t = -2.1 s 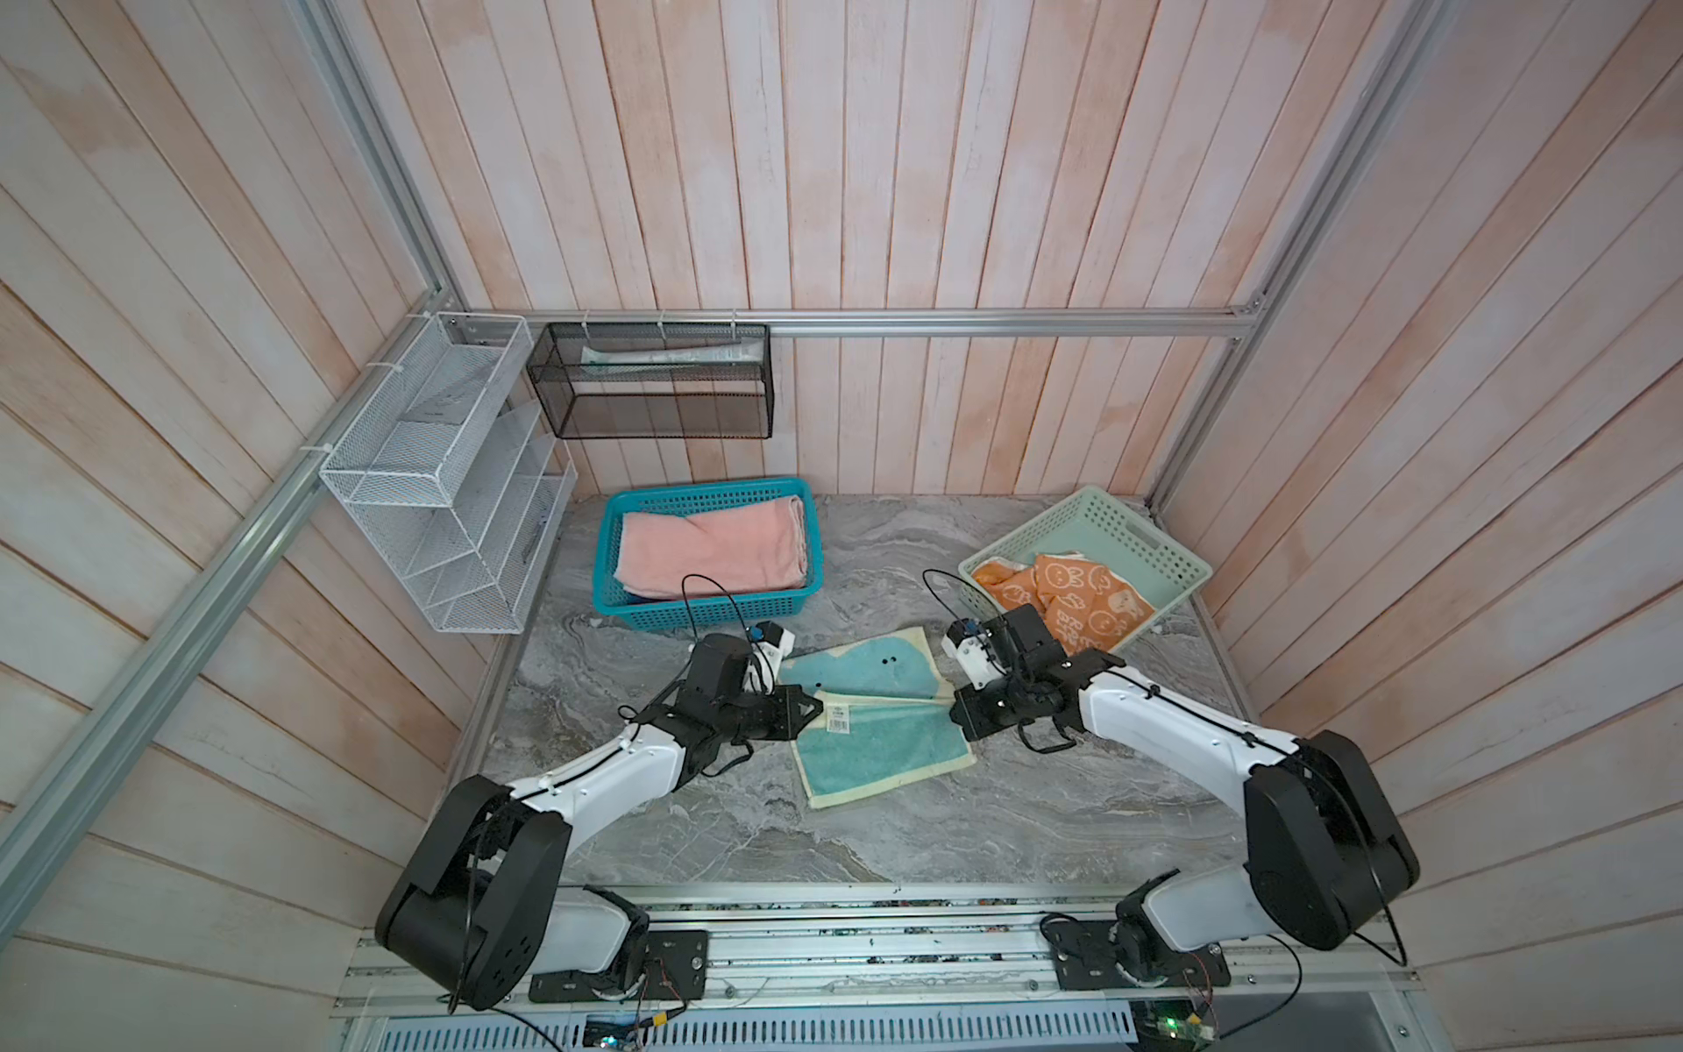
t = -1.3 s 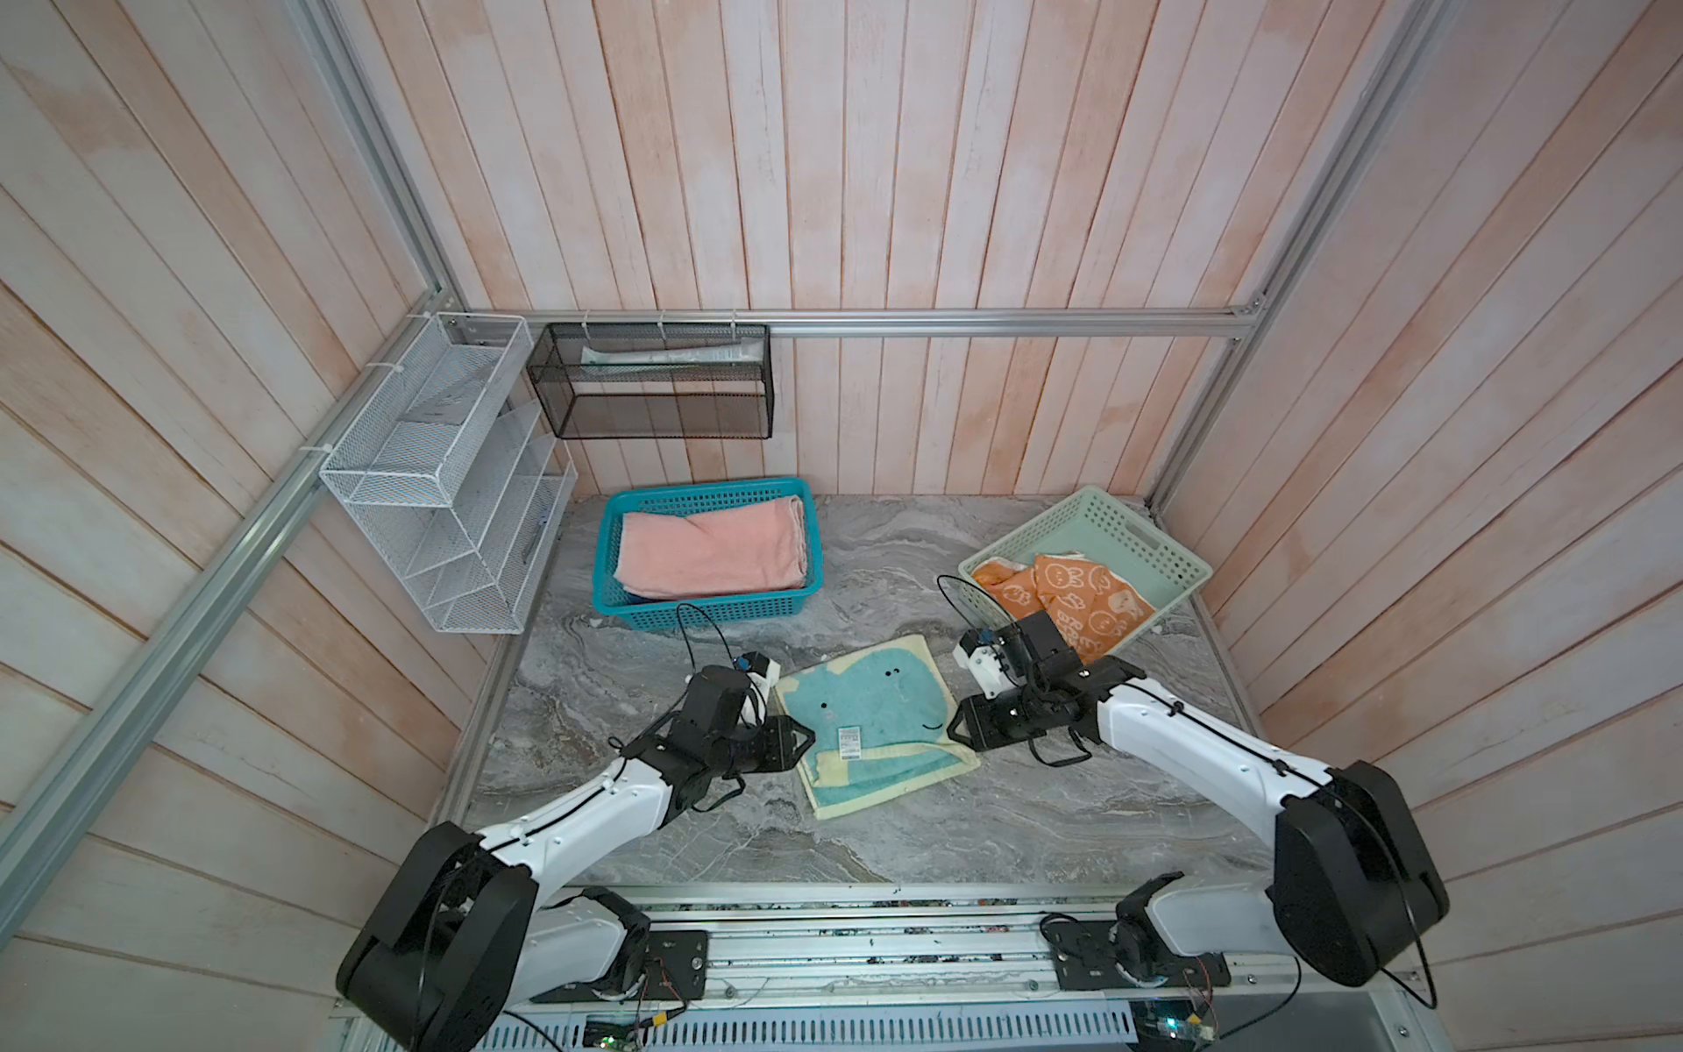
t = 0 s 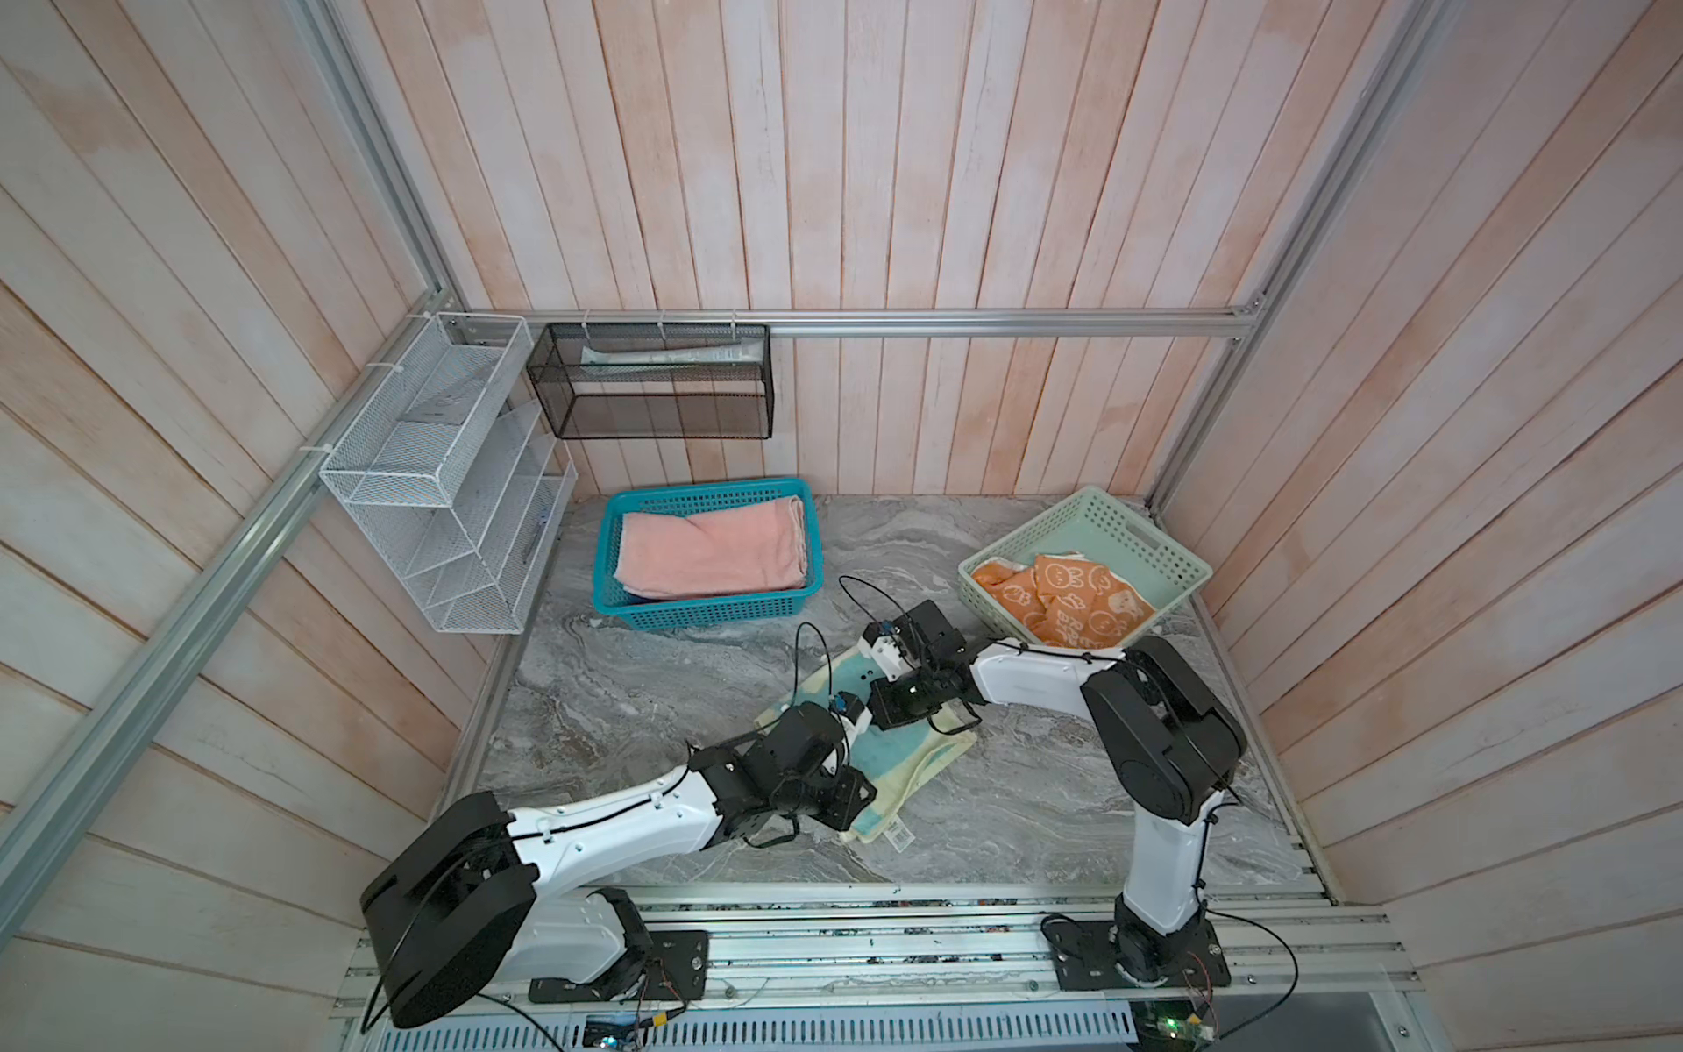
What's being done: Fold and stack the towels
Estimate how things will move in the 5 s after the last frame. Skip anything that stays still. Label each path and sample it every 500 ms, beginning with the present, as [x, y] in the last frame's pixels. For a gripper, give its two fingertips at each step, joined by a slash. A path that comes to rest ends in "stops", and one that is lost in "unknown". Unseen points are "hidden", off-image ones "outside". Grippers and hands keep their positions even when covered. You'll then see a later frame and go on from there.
teal and yellow towel: [870, 742] [901, 782] [897, 785] [896, 783] [893, 762] [887, 676] [910, 680] [895, 691] [880, 702] stops
robot's left gripper: [859, 788]/[873, 794] [827, 767]/[842, 766] [797, 729]/[816, 720] [809, 720]/[824, 713] [825, 691]/[825, 691] [817, 628]/[817, 628] [809, 637]/[809, 637] [803, 645]/[803, 645] [805, 624]/[805, 624] [770, 714]/[784, 709] [794, 689]/[808, 684]
robot's right gripper: [864, 717]/[866, 717] [905, 767]/[916, 765] [943, 691]/[961, 693] [947, 692]/[968, 695] [947, 676]/[948, 676] [971, 615]/[972, 615] [1020, 638]/[1021, 638] [972, 658]/[972, 658] [952, 649]/[953, 649] [961, 713]/[978, 710] [954, 711]/[973, 713]

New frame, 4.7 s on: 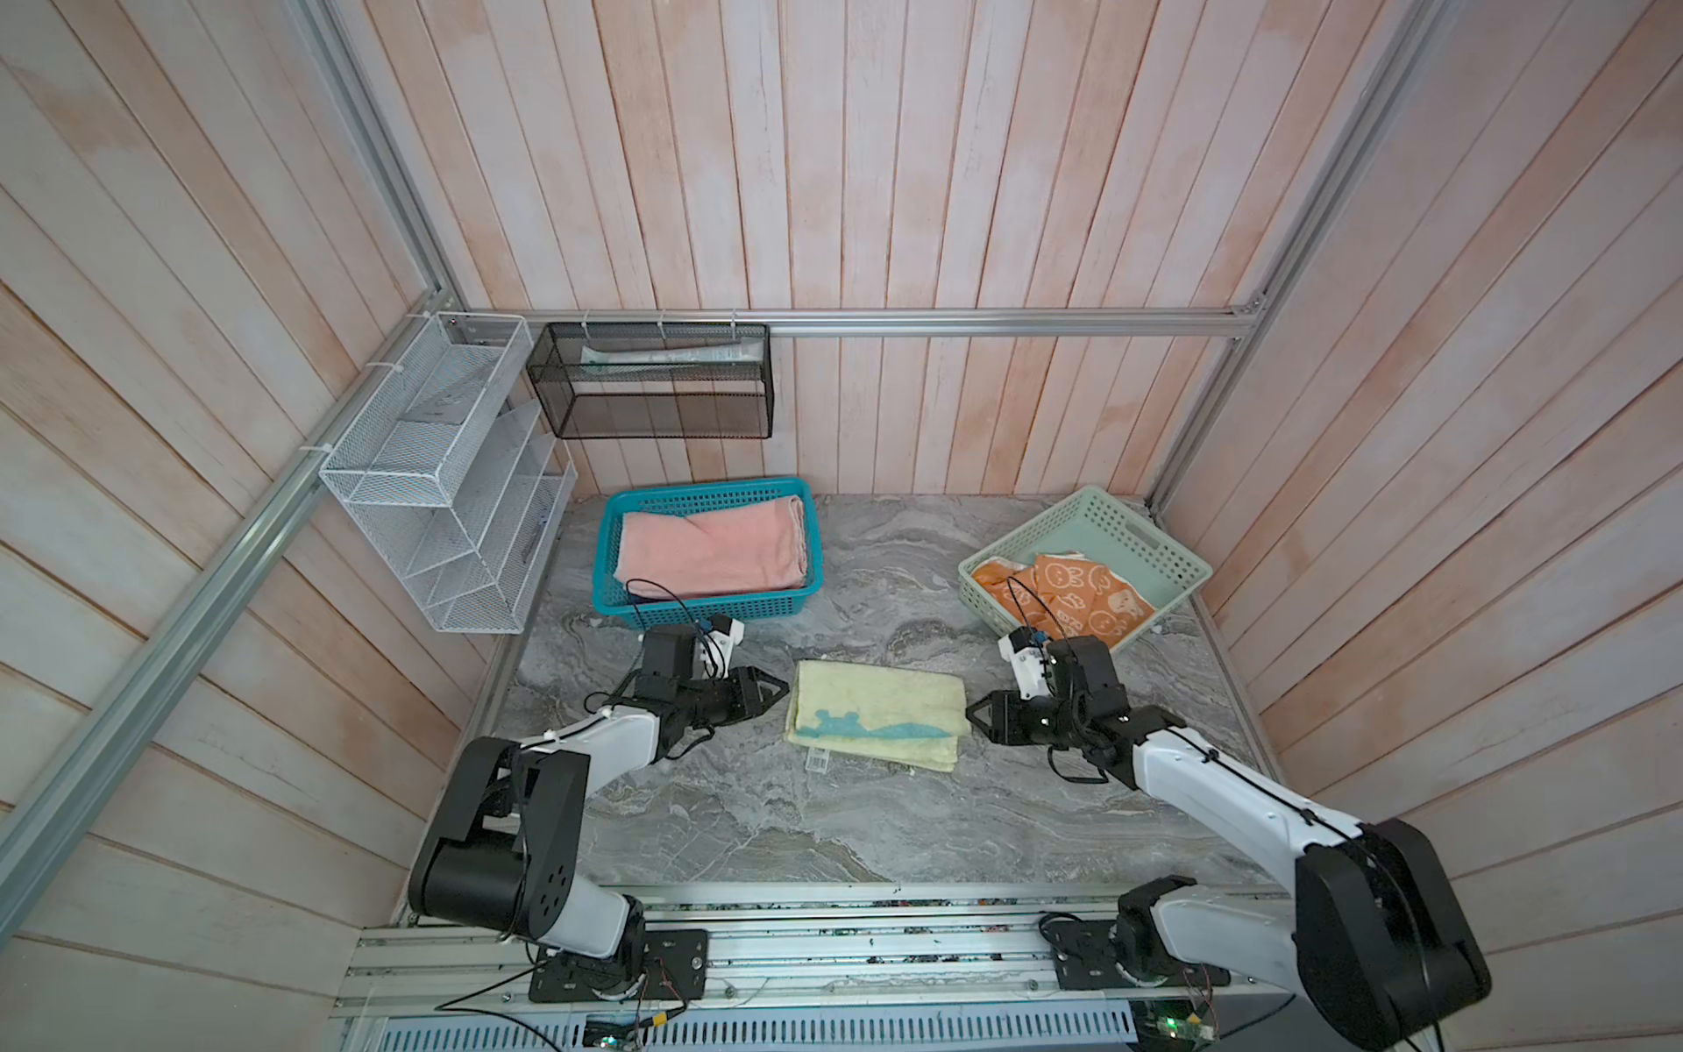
teal and yellow towel: [876, 713] [876, 713] [876, 713] [870, 716] [865, 718] [883, 701] [857, 619] [788, 544] [760, 539] [731, 553] [718, 563]
robot's left gripper: [774, 694]/[788, 689] [801, 704]/[815, 698] [807, 703]/[807, 703] [784, 698]/[785, 698] [776, 720]/[797, 708] [822, 713]/[822, 713] [846, 545]/[846, 545] [734, 516]/[734, 515] [710, 527]/[710, 527] [642, 553]/[663, 539] [683, 527]/[705, 517]
robot's right gripper: [967, 711]/[988, 711] [952, 718]/[966, 720] [955, 713]/[955, 713] [955, 741]/[959, 742] [948, 712]/[968, 716] [946, 714]/[966, 716] [993, 664]/[1013, 667] [1009, 633]/[1031, 636] [1017, 621]/[1039, 626] [1037, 605]/[1066, 613] [1027, 608]/[1058, 617]

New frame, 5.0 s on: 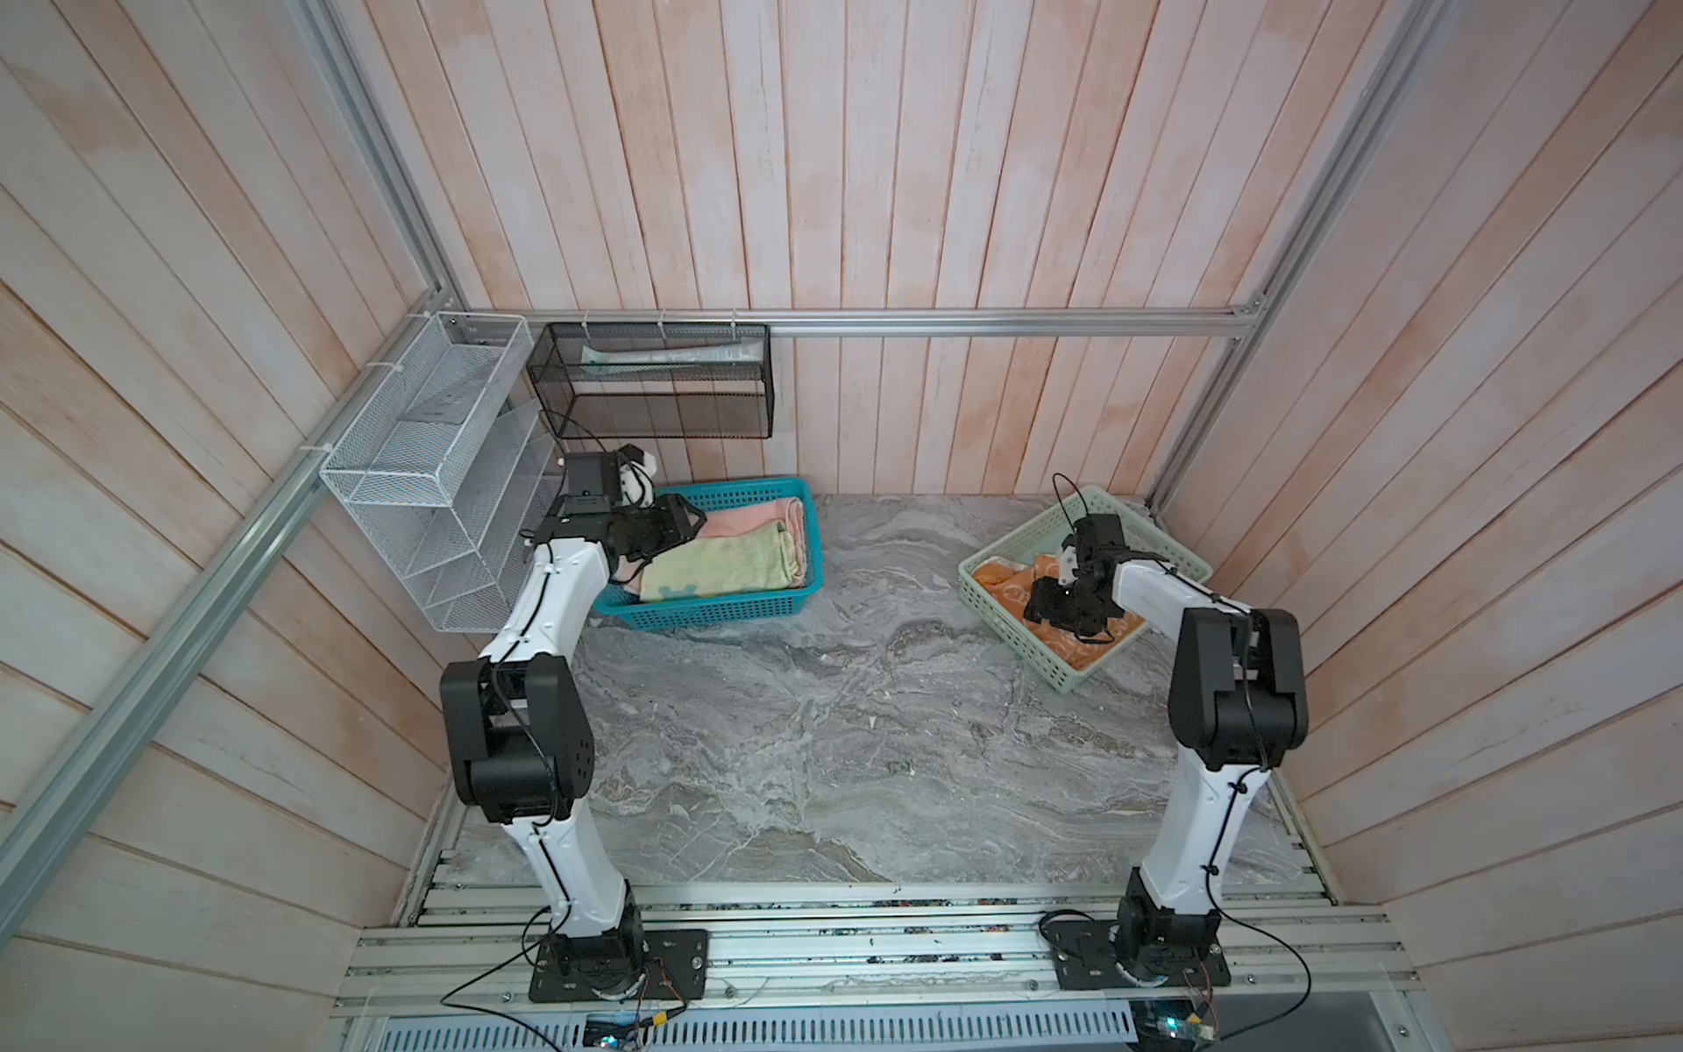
orange bunny-print towel: [1057, 608] [1051, 581] [931, 604] [861, 671] [855, 693] [863, 684] [860, 686] [872, 695] [891, 691] [916, 661] [894, 663]
robot's left gripper: [683, 527]/[705, 517] [777, 551]/[791, 548] [785, 539]/[799, 538] [769, 651]/[786, 647] [720, 727]/[736, 716] [709, 738]/[724, 725] [747, 700]/[764, 685] [789, 713]/[812, 697] [805, 700]/[806, 700] [813, 576]/[813, 576] [805, 503]/[805, 503]
robot's right gripper: [1027, 608]/[1058, 617] [1071, 545]/[1071, 545] [973, 529]/[975, 528] [929, 652]/[956, 646] [778, 762]/[803, 735] [779, 744]/[785, 737] [861, 707]/[862, 706] [940, 741]/[940, 741] [941, 734]/[941, 733] [1010, 628]/[1011, 628] [1054, 533]/[1055, 533]

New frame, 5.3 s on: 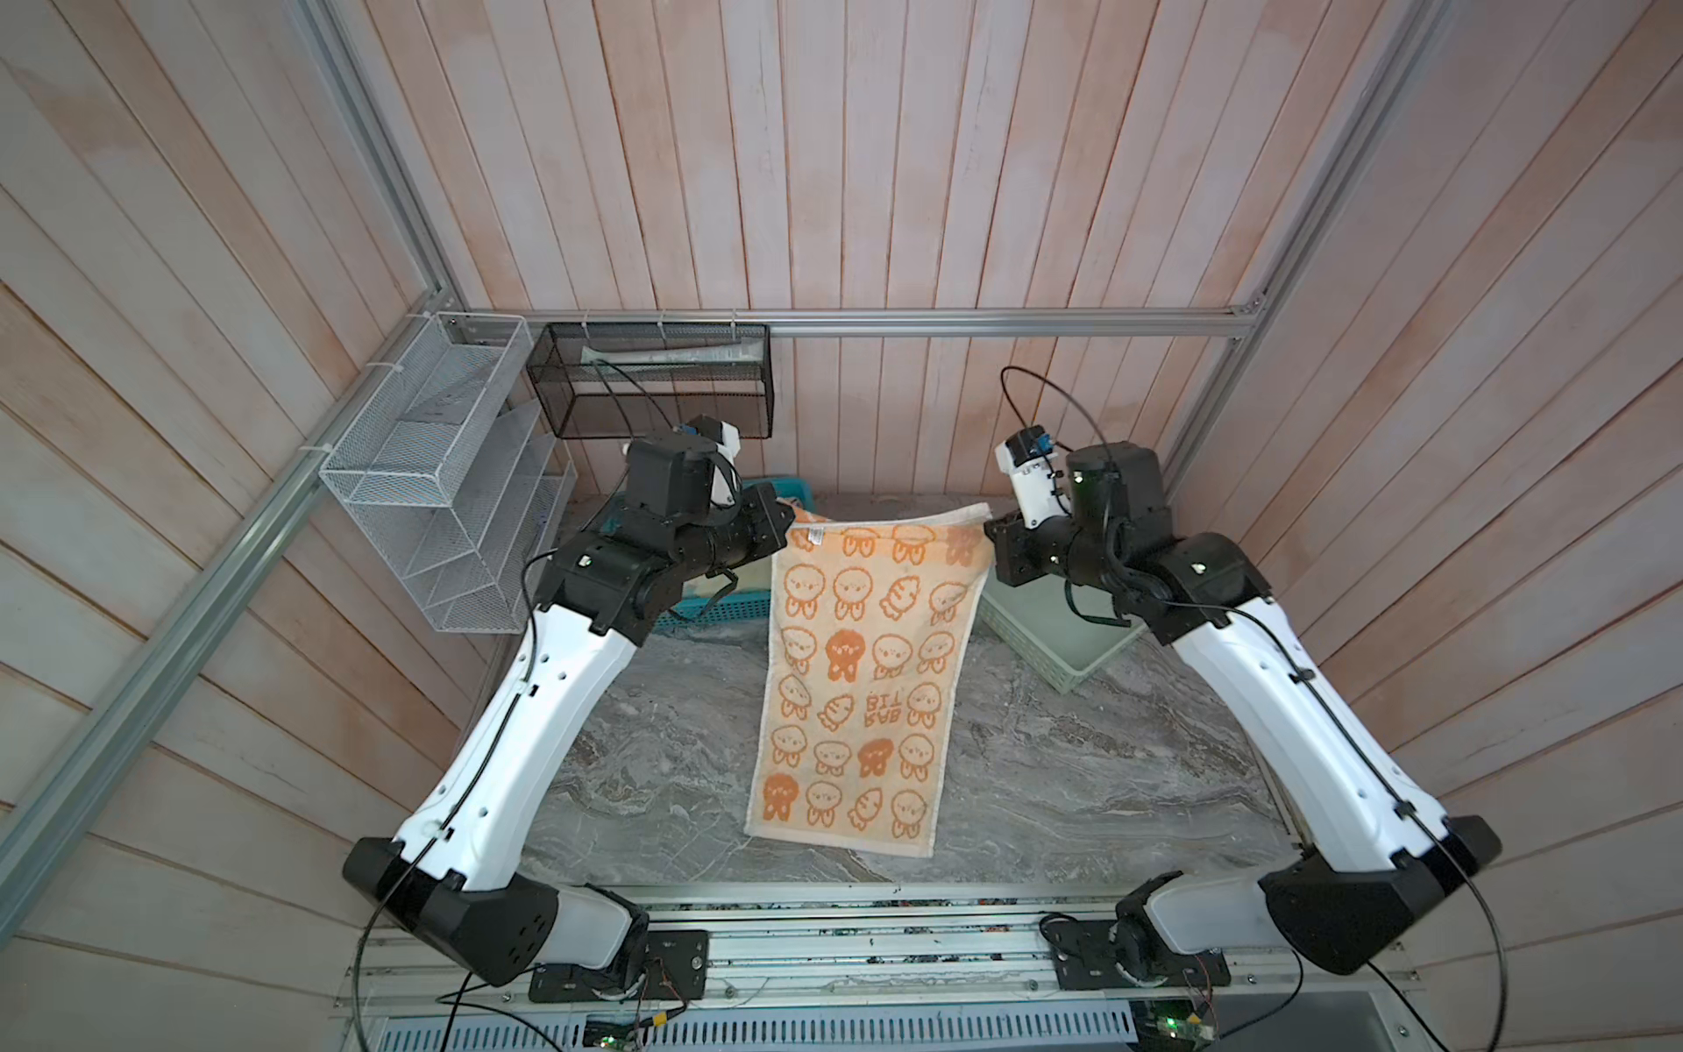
orange bunny-print towel: [863, 676] [855, 710] [848, 713] [848, 721] [849, 731] [849, 739] stops
robot's left gripper: [788, 514]/[788, 514] [778, 611]/[778, 611] [763, 610]/[763, 610] [743, 575]/[743, 575] [765, 638]/[765, 638] [770, 749]/[770, 749] [776, 745]/[776, 745] [778, 746]/[778, 746] [778, 747]/[778, 747] [780, 725]/[780, 725] [792, 789]/[792, 789]
robot's right gripper: [983, 534]/[983, 534] [927, 600]/[928, 599] [906, 624]/[907, 624] [887, 585]/[887, 585] [916, 615]/[917, 615] [943, 701]/[964, 699] [911, 716]/[933, 721] [917, 752]/[933, 758] [914, 754]/[923, 757] [914, 720]/[915, 720] [944, 778]/[945, 778]

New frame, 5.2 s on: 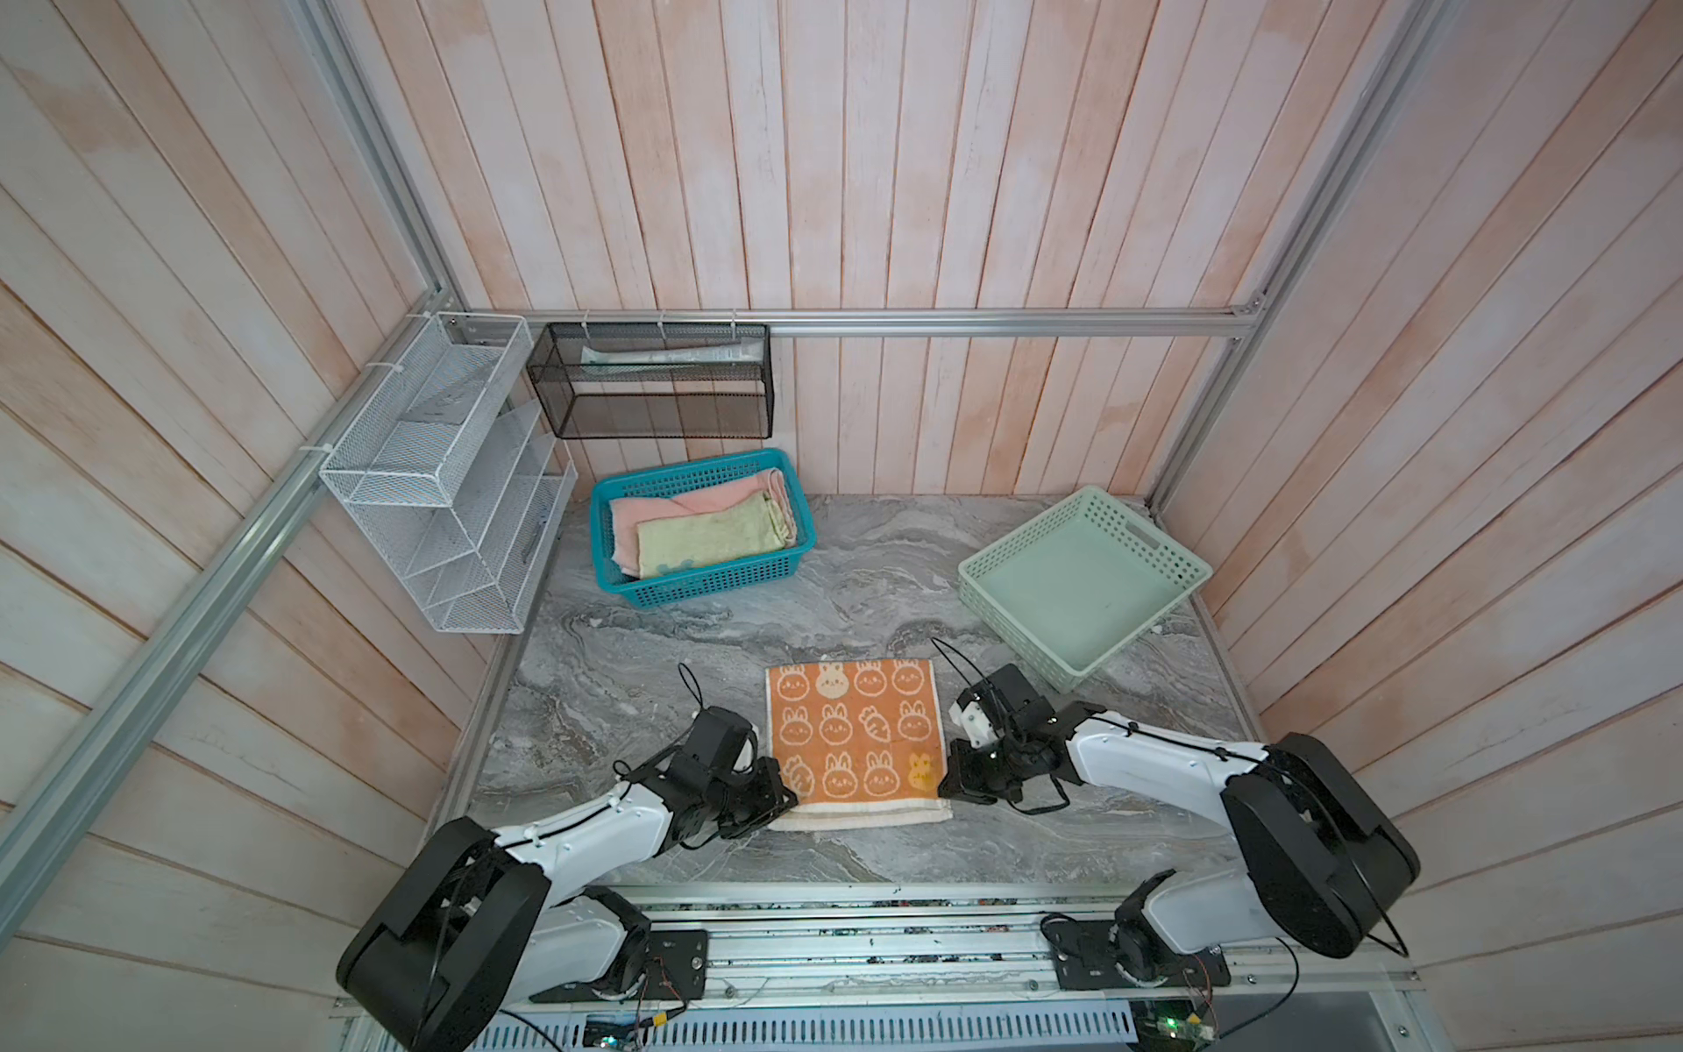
orange bunny-print towel: [857, 744] [857, 715] [867, 730] [870, 736] [870, 736] [870, 736] [860, 705] stops
robot's left gripper: [794, 802]/[794, 802] [801, 764]/[801, 764] [784, 802]/[796, 795] [752, 747]/[770, 734] [773, 671]/[790, 660] [792, 666]/[793, 665] [795, 627]/[795, 627] [787, 645]/[787, 645] [739, 734]/[755, 729] [753, 722]/[770, 711] [769, 718]/[781, 708]
robot's right gripper: [941, 790]/[941, 790] [944, 735]/[944, 735] [952, 778]/[964, 780] [953, 707]/[975, 710] [931, 657]/[952, 659] [934, 656]/[938, 656] [928, 626]/[928, 626] [923, 640]/[923, 640] [940, 702]/[959, 696] [926, 725]/[948, 724] [916, 712]/[932, 710]

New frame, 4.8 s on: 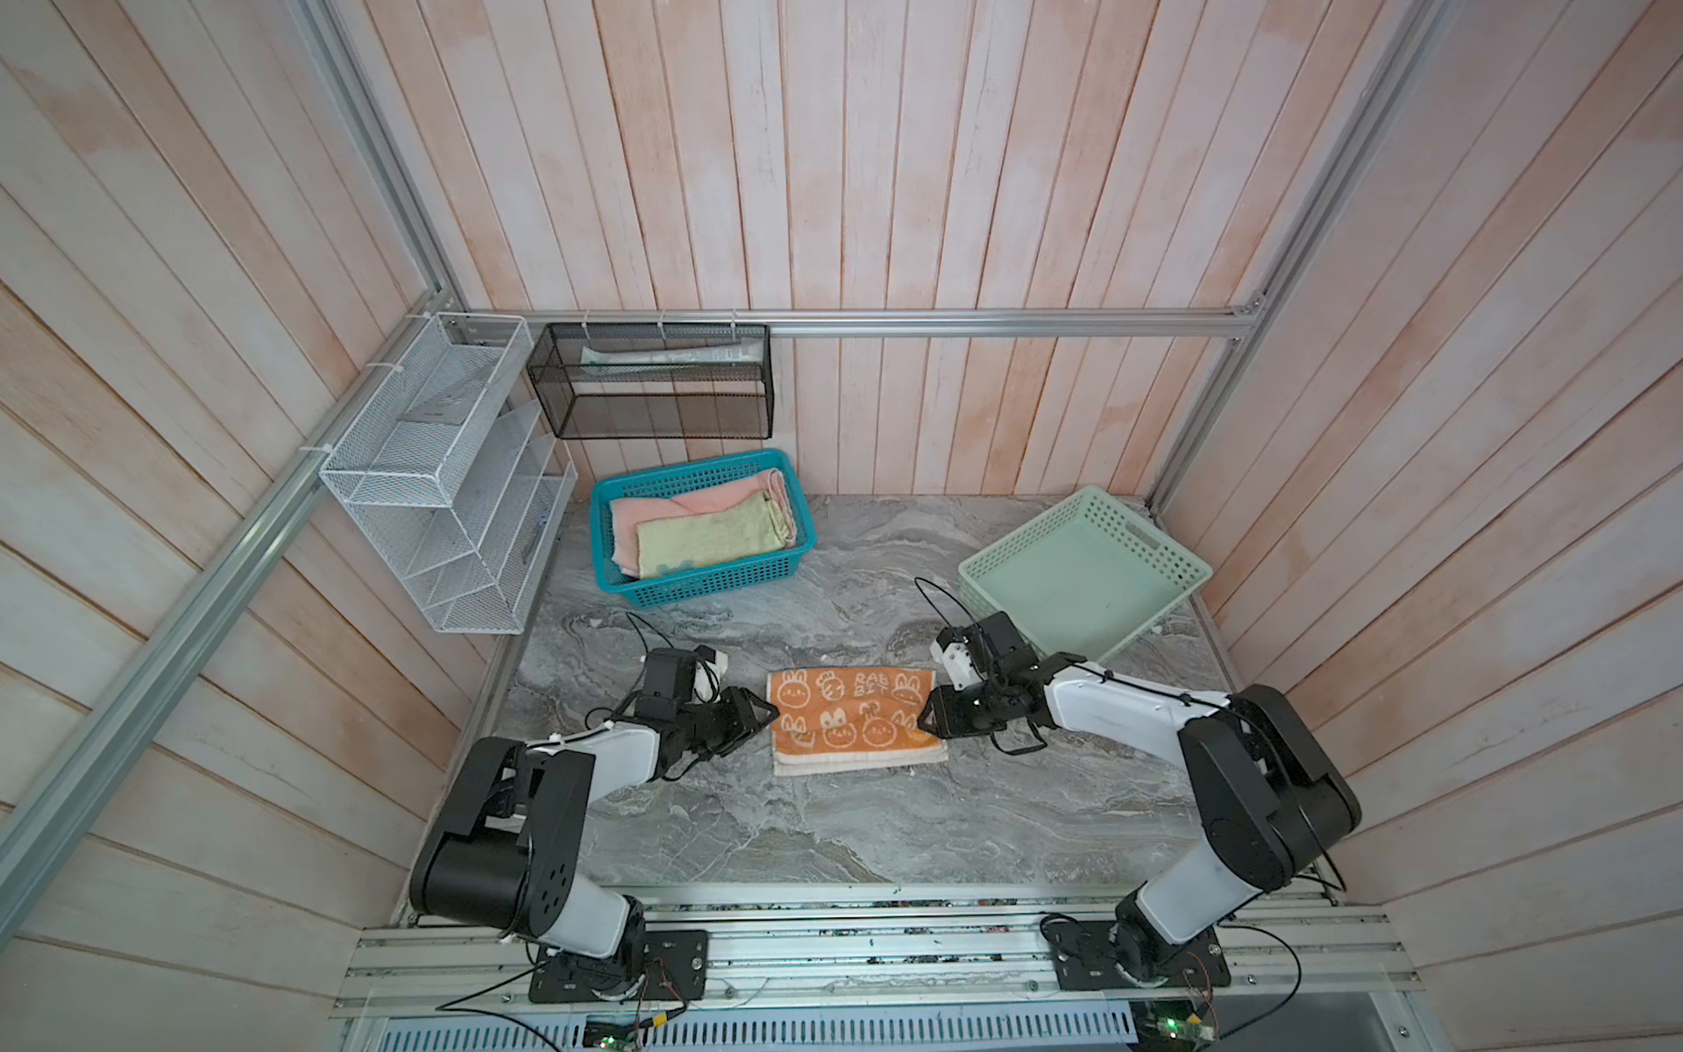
orange bunny-print towel: [857, 718] [857, 718] [857, 718] [857, 718] [857, 719] [857, 723] [863, 718] [873, 669] [859, 534] [862, 538] [881, 584]
robot's left gripper: [761, 724]/[777, 712] [780, 704]/[782, 703] [780, 710]/[780, 710] [782, 710]/[782, 710] [779, 692]/[779, 692] [756, 764]/[773, 750] [775, 729]/[792, 713] [820, 629]/[820, 629] [846, 458]/[846, 458] [847, 479]/[847, 479] [904, 558]/[904, 558]
robot's right gripper: [920, 722]/[939, 720] [920, 711]/[932, 710] [921, 702]/[941, 702] [920, 716]/[921, 716] [932, 689]/[932, 689] [937, 734]/[958, 731] [912, 714]/[932, 711] [932, 674]/[951, 671] [961, 654]/[979, 653] [960, 653]/[977, 652] [978, 638]/[996, 637]

